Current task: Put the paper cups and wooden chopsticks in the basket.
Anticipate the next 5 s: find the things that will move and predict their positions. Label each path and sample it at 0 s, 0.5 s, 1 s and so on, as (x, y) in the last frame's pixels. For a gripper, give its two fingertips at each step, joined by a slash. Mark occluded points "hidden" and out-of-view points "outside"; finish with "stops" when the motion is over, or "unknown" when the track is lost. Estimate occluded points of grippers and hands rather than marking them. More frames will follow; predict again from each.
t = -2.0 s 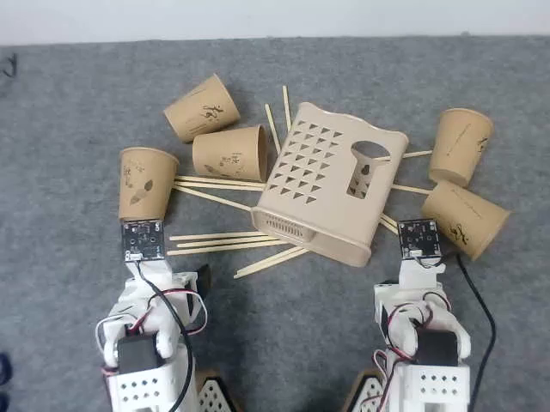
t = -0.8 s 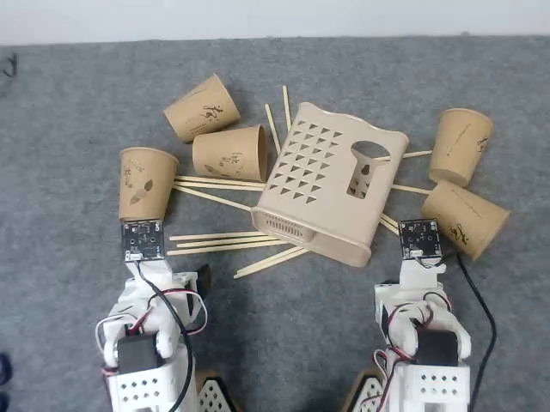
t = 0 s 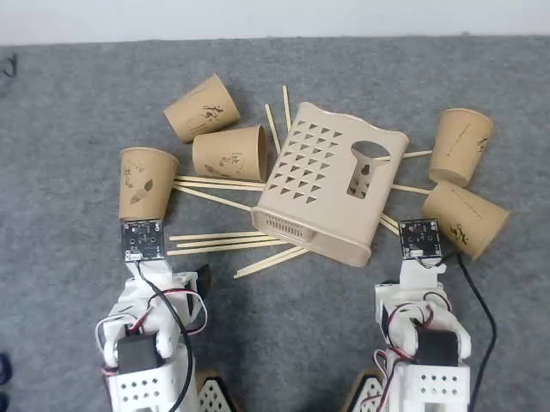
left gripper: (155, 271)/(207, 264) (155, 271)/(207, 264) (155, 271)/(207, 264) (155, 271)/(207, 264) (155, 271)/(207, 264) (154, 268)/(206, 261) (150, 251)/(203, 244) (145, 233)/(199, 227) (141, 211)/(198, 207) (124, 181)/(184, 181) (122, 163)/(185, 163)
right gripper: (394, 279)/(408, 276) (394, 279)/(408, 276) (394, 279)/(408, 276) (394, 279)/(408, 276) (394, 279)/(408, 276) (394, 277)/(409, 274) (397, 266)/(412, 263) (400, 255)/(414, 253) (418, 236)/(433, 232) (440, 212)/(461, 205) (454, 193)/(485, 188)

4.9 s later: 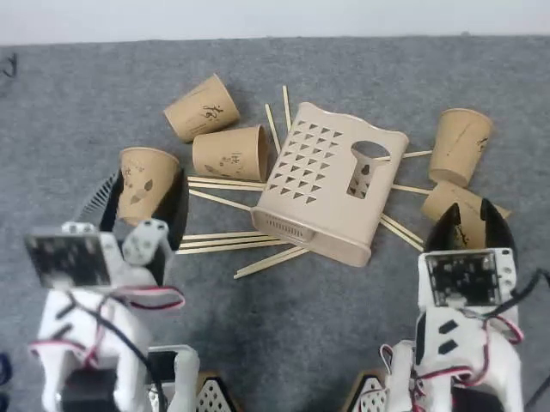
beige plastic basket: (329, 185) (329, 185) (329, 185) (329, 184) (328, 180) (328, 182) (329, 184) (333, 163) (374, 81) (363, 71) (344, 135)
brown paper cup: (202, 109) (202, 109) (202, 109) (202, 109) (202, 109) (202, 109) (202, 109) (202, 109) (190, 96) (180, 89) (179, 88)
brown paper cup: (230, 154) (230, 154) (230, 154) (230, 154) (230, 154) (230, 154) (230, 154) (230, 154) (225, 125) (222, 116) (221, 115)
left gripper: (119, 168)/(183, 168) (132, 144)/(191, 142) (173, 170)/(225, 172) (183, 197)/(233, 199) stops
right gripper: (455, 203)/(485, 199) (450, 153)/(486, 142) (411, 151)/(446, 124) (387, 151)/(421, 122) (374, 156)/(405, 130) (371, 158)/(394, 136) (368, 159)/(383, 143) (365, 144)/(379, 130) (382, 77)/(395, 65) (369, 58)/(382, 47) (343, 129)/(356, 118)

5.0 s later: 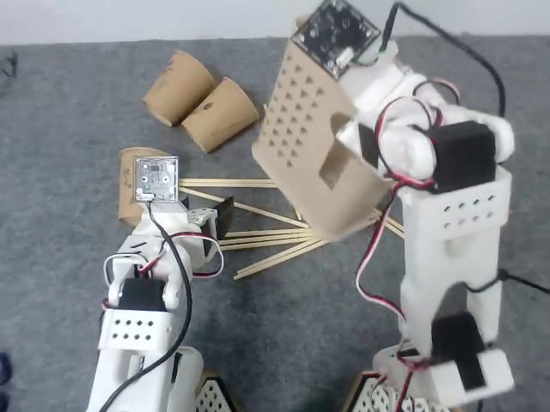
beige plastic basket: (344, 135) (338, 195) (314, 262) (318, 275) (321, 266) (320, 266) (335, 275) (338, 277) (337, 277) (336, 277) (332, 277)
left gripper: (180, 197)/(233, 197) (180, 197)/(233, 197) (182, 199)/(233, 199) (184, 203)/(234, 204) (184, 203)/(234, 205) (184, 203)/(235, 205) (184, 203)/(235, 205) (183, 201)/(233, 204) (178, 196)/(232, 203) (212, 218)/(262, 235) (227, 221)/(263, 232)
right gripper: (343, 129)/(356, 118) (336, 206)/(348, 195) (328, 281)/(334, 269) (325, 291)/(325, 279) (339, 270)/(354, 224) (344, 280)/(367, 212) (338, 297)/(360, 228) (336, 299)/(348, 249) (334, 294)/(335, 279) stops

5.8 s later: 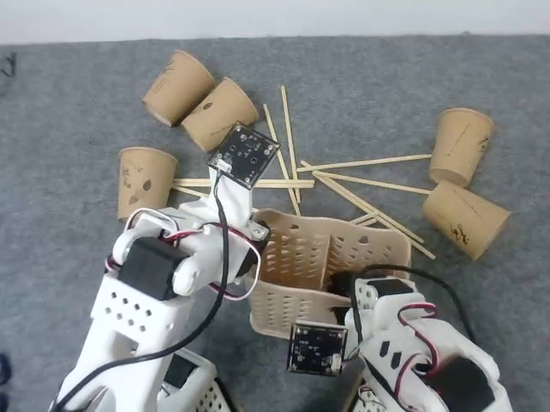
beige plastic basket: (326, 276) (319, 269) (312, 270) (309, 273) (302, 279) (297, 280) (299, 277) (300, 273) (301, 270) (302, 267) (301, 263)
left gripper: (251, 227)/(266, 227) (249, 211)/(262, 208) (245, 208)/(257, 205) (244, 212)/(254, 211) (241, 216)/(250, 219) (236, 216)/(246, 220) (241, 213)/(251, 215) (242, 210)/(252, 211) (243, 209)/(253, 210) (245, 209)/(256, 210) (237, 210)/(260, 216)
right gripper: (329, 296)/(331, 278) (326, 292)/(349, 220) (334, 300)/(359, 232) (393, 259)/(454, 219) (430, 197)/(517, 191) (374, 183)/(438, 163) (360, 220)/(413, 188) (350, 241)/(395, 201) (349, 249)/(382, 218) (348, 261)/(368, 241) (348, 261)/(361, 247)

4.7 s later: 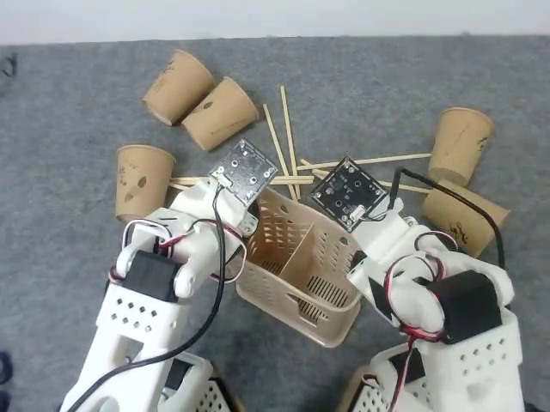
beige plastic basket: (302, 266) (300, 261) (296, 256) (293, 245) (296, 238) stops
left gripper: (246, 209)/(257, 209) (231, 210)/(262, 220) (220, 212)/(268, 231) (219, 212)/(268, 233) (209, 202)/(258, 222) (207, 183)/(258, 200) (160, 154)/(216, 159) (110, 163)/(166, 154) (98, 209)/(150, 197) (96, 225)/(146, 212) (101, 227)/(152, 215)
right gripper: (348, 266)/(363, 251) (348, 257)/(360, 245) (345, 248)/(356, 238) (341, 234)/(351, 225) (345, 227)/(356, 216) (347, 223)/(371, 192) (360, 203)/(389, 164) (423, 160)/(467, 136) (458, 150)/(507, 124) (411, 194)/(450, 161) (385, 221)/(419, 188)

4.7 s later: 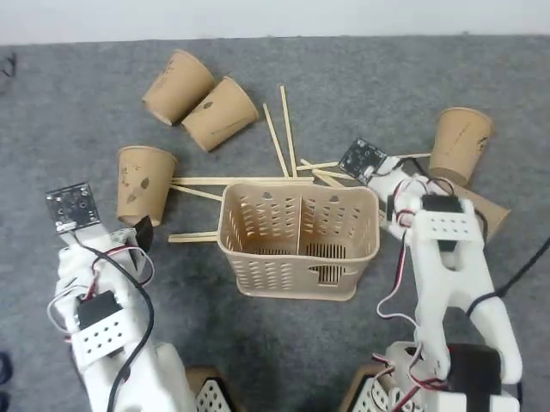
wooden chopstick: (363, 200) (363, 200) (363, 200) (363, 199) (364, 197) (364, 196) (354, 144) (344, 92) (298, 89) (232, 132) (241, 187)
wooden chopstick: (374, 214) (374, 214) (374, 214) (374, 213) (374, 211) (375, 209) (364, 159) (353, 109) (303, 114) (238, 154) (246, 199)
wooden chopstick: (364, 161) (364, 161) (364, 161) (364, 161) (364, 160) (364, 160) (364, 153) (364, 146) stops
wooden chopstick: (373, 181) (373, 181) (373, 181) (373, 181) (373, 180) (373, 179) (375, 175) (377, 171) stops
right gripper: (388, 217)/(423, 185) (384, 218)/(418, 185) (378, 216)/(410, 182) (375, 218)/(401, 187) (378, 215)/(395, 195) (381, 212)/(389, 202) (373, 177)/(383, 167) (366, 142)/(377, 131) (298, 123)/(316, 113) (239, 166)/(255, 156) (240, 193)/(270, 173)

